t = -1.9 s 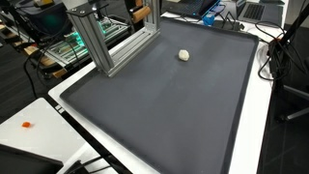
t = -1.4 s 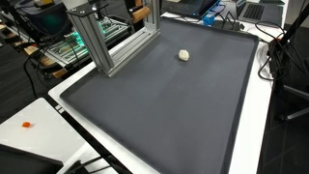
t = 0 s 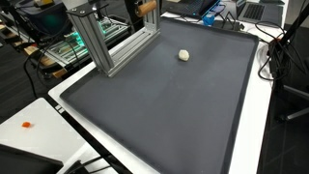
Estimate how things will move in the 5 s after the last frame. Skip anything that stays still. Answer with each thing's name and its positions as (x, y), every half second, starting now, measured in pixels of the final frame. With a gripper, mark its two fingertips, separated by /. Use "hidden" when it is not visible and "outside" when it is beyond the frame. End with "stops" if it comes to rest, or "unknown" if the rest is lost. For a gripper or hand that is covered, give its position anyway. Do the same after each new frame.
wooden dough roller: (146, 7) (162, 5) (169, 7) (176, 16) (182, 28) (186, 41) (187, 45) (185, 45) (183, 46) (179, 46) (175, 46)
black robot gripper: outside outside outside outside outside (182, 22)/(188, 16) (182, 26)/(188, 20) (180, 26)/(186, 20) (177, 27)/(184, 21) (173, 28)/(181, 22) (169, 28)/(177, 23)

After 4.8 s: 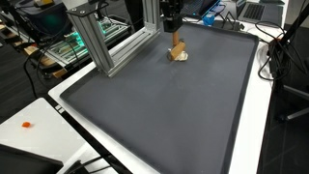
wooden dough roller: (176, 46) (176, 46) (180, 45) (183, 46) (186, 48) (187, 49) (185, 47) (184, 45) (183, 45) (183, 44) (187, 45)
white dough: (181, 56) (181, 56) (184, 56) (185, 57) stops
black robot gripper: (170, 28)/(178, 22) (170, 28)/(178, 22) (174, 28)/(181, 22) (175, 28)/(184, 23) (177, 29)/(187, 25) (178, 30)/(189, 26) (177, 28)/(188, 24) (177, 26)/(188, 22) (176, 25)/(187, 22) (177, 25)/(186, 21) (182, 26)/(189, 21)

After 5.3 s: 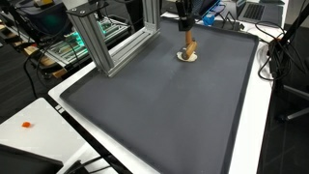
wooden dough roller: (189, 45) (200, 47) (199, 46) (196, 45) (193, 44) (185, 44) (179, 44) (180, 44) (185, 45) (190, 45) (194, 47)
black robot gripper: (184, 27)/(190, 21) (193, 30)/(197, 24) (193, 30)/(196, 24) (192, 29)/(194, 23) (189, 29)/(191, 22) (180, 28)/(183, 21) (173, 28)/(178, 22) (174, 28)/(180, 22) (178, 28)/(183, 23) (182, 29)/(188, 23) (184, 30)/(192, 25)

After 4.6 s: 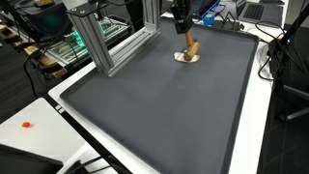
wooden dough roller: (191, 45) (194, 47) (198, 50) (197, 50) (195, 48) (192, 46) (188, 44) (185, 43) (182, 42) stops
black robot gripper: (182, 29)/(189, 24) (184, 30)/(193, 25) (187, 32)/(197, 27) (187, 31)/(197, 27) (186, 29)/(197, 25) (184, 27)/(195, 23) (181, 25)/(192, 21) (178, 24)/(189, 20) (175, 23)/(186, 19) stops

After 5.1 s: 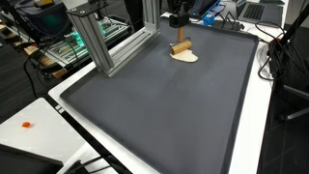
wooden dough roller: (181, 42) (182, 44) (184, 47) (184, 51) (184, 52) (183, 50) (182, 48) (178, 44) (179, 44) (182, 47) (182, 48)
black robot gripper: (174, 23)/(185, 19) (176, 25)/(187, 22) (177, 27)/(189, 25) (177, 30)/(190, 28) (177, 32)/(190, 29) (176, 30)/(189, 28) (174, 28)/(187, 26) (171, 25)/(183, 23) (172, 25)/(184, 23) (175, 28)/(187, 25) (175, 29)/(188, 26)

